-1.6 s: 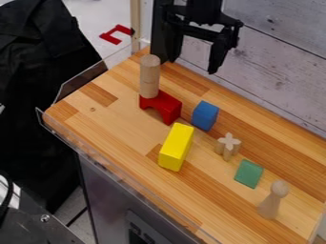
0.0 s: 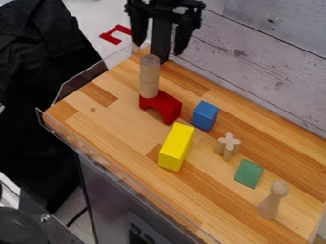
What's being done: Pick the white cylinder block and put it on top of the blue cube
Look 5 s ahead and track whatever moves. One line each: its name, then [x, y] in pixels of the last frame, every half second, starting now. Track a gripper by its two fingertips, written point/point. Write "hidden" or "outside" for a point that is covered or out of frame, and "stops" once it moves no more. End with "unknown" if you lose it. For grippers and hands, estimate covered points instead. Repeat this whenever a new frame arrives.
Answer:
pale wooden cylinder block: [150, 69] [150, 69] [150, 69] [155, 68] [159, 66] [187, 80] [199, 96] [206, 106] [208, 97] [208, 101] [208, 104]
black robot gripper: [138, 45]/[178, 55] [136, 57]/[175, 65] [134, 69]/[172, 75] [140, 68]/[169, 73] [145, 65]/[170, 70] [172, 79]/[197, 86] [185, 94]/[209, 101] [193, 104]/[216, 112] [195, 95]/[218, 103] [194, 99]/[219, 108] [187, 99]/[222, 112]

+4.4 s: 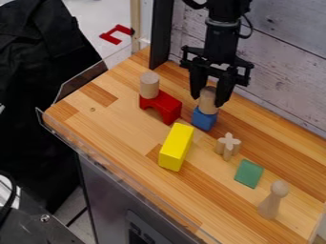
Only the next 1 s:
black robot gripper: [195, 99]/[218, 107] [188, 99]/[221, 111] [181, 76]/[218, 88]

